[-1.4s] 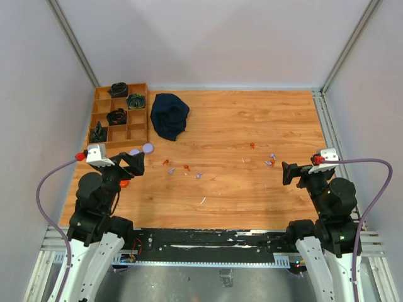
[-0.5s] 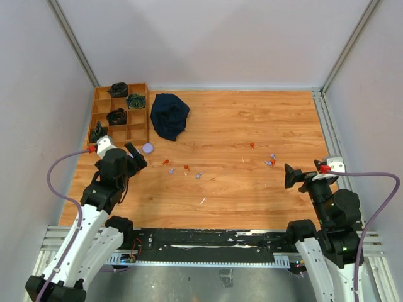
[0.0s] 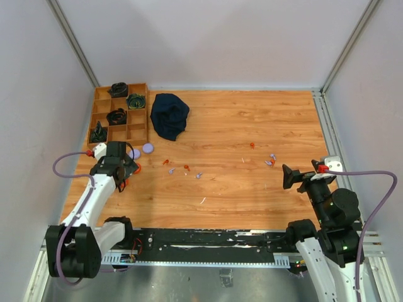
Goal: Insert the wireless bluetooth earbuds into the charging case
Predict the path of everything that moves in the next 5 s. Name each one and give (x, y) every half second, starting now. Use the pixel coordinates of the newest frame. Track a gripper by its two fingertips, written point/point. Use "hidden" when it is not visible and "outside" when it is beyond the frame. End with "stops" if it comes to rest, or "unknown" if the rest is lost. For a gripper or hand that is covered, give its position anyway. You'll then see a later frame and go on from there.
orange charging case: (124, 182) (124, 182) (124, 182) (124, 182) hidden hidden (189, 167) (202, 171) (211, 173) stops
robot's left gripper: (114, 184)/(130, 169) (114, 189)/(128, 175) (117, 186)/(128, 176) (118, 183)/(126, 174) (125, 171)/(134, 163) (157, 162)/(166, 159) (187, 165)/(197, 168) (203, 166)/(213, 174) (210, 167)/(219, 177) stops
robot's right gripper: (285, 163)/(312, 159) (282, 165)/(309, 159) (282, 165)/(309, 159) (280, 165)/(307, 159) (271, 167)/(295, 159) (255, 168)/(274, 157) (242, 166)/(258, 157) (223, 169)/(235, 159) (215, 170)/(222, 162) (211, 172)/(216, 167) (212, 172)/(215, 169)

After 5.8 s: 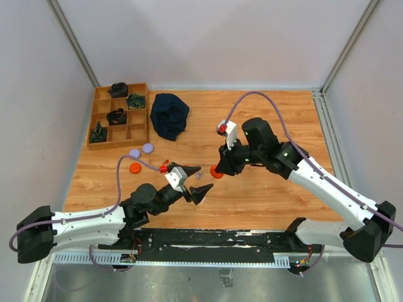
orange charging case: (217, 172) (219, 174) (219, 179) (220, 182) (219, 184) (211, 180) (204, 176) (203, 175) (203, 176) (204, 176) (206, 179)
robot's left gripper: (201, 168)/(213, 183) (206, 173)/(212, 190) (214, 179)/(215, 192) (218, 182)/(218, 191) (219, 185)/(219, 189) (211, 181)/(212, 186) (203, 174)/(204, 179) (205, 175)/(206, 179) (205, 175)/(206, 179) (205, 176)/(206, 181) (202, 171)/(205, 183)
robot's right gripper: (216, 170)/(218, 166) (218, 173)/(219, 168) (219, 179)/(219, 174) (218, 181)/(218, 177) (218, 183)/(218, 178) (220, 175)/(221, 166) (212, 174)/(214, 160) (208, 172)/(209, 159) (207, 177)/(207, 167) (207, 181)/(207, 175) (210, 183)/(209, 178)

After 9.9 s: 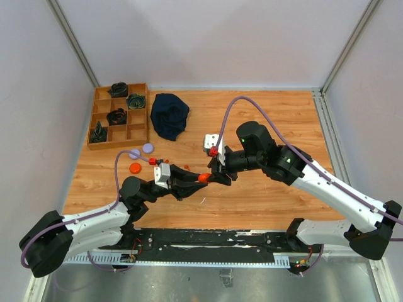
orange charging case: (205, 179) (205, 178) (207, 179) (205, 175) (201, 169) (199, 169) (198, 169) (198, 170) (198, 170) (197, 166) (197, 164)
orange earbud: hidden hidden hidden hidden hidden hidden (253, 145) (253, 148) (254, 151) (244, 145) (228, 146)
robot's left gripper: (206, 178)/(207, 183) (207, 179)/(208, 184) (207, 181)/(208, 186) (206, 177)/(207, 182) (199, 170)/(201, 174) (197, 171)/(199, 175) (197, 172)/(199, 176) (198, 172)/(200, 176) (198, 172)/(200, 177) (197, 169)/(199, 173) (196, 165)/(198, 170)
robot's right gripper: (206, 180)/(207, 168) (208, 177)/(209, 165) (208, 173)/(210, 161) (214, 166)/(218, 153) (242, 145)/(251, 139) (251, 145)/(258, 143) (250, 143)/(256, 141) (251, 145)/(254, 144) (252, 150)/(255, 149) (241, 139)/(244, 138) (227, 141)/(229, 139)

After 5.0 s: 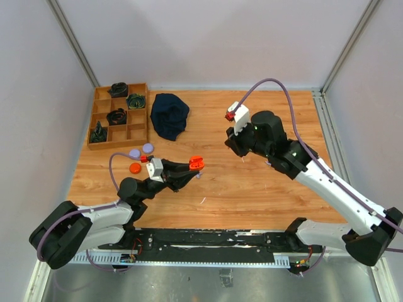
orange charging case: (196, 164) (198, 163) (199, 163) (200, 163) (200, 163) (201, 162) (199, 160) (195, 155) (194, 154) (195, 156) (195, 158)
orange earbud: (226, 146) (210, 153) (203, 160) (201, 161) (201, 163) (201, 164) (199, 162) (196, 157) (195, 157) (196, 158) (195, 161)
robot's left gripper: (196, 165)/(198, 170) (198, 165)/(200, 170) (199, 166)/(201, 170) (201, 166)/(202, 171) (202, 166)/(203, 171) (202, 165)/(203, 169) (200, 163)/(202, 167) (195, 156)/(198, 161) (195, 157)/(198, 161) (196, 159)/(199, 163) (195, 162)/(197, 166)
robot's right gripper: (226, 142)/(228, 139) (209, 153)/(211, 150) (201, 159)/(202, 155) (199, 162)/(201, 158) (199, 163)/(200, 159) (198, 169)/(200, 162) (199, 172)/(205, 155) (195, 161)/(210, 141) (197, 158)/(214, 140) (203, 157)/(220, 139) (220, 155)/(237, 139)

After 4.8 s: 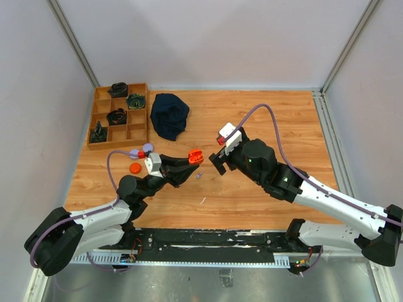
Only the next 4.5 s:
orange charging case: (196, 157) (192, 161) (190, 163) (190, 165) (190, 166) stops
orange earbud: (196, 160) (193, 164) (191, 165) (191, 166) (191, 167) (192, 168) stops
orange earbud: hidden hidden hidden (273, 163) (273, 163) (273, 165) (274, 166) (262, 173) (247, 181) (241, 186)
robot's left gripper: (196, 160)/(199, 164) (192, 164)/(195, 168) (190, 167)/(193, 171) (190, 167)/(193, 171) (190, 168)/(193, 172) (191, 169)/(194, 173) stops
robot's right gripper: (211, 155)/(228, 138) (242, 153)/(260, 144) (265, 160)/(281, 158) (272, 161)/(281, 162) (271, 161)/(276, 161) (272, 163)/(276, 163) (273, 164)/(276, 164) (275, 166)/(278, 166) (248, 175)/(252, 174) (235, 185)/(238, 182)

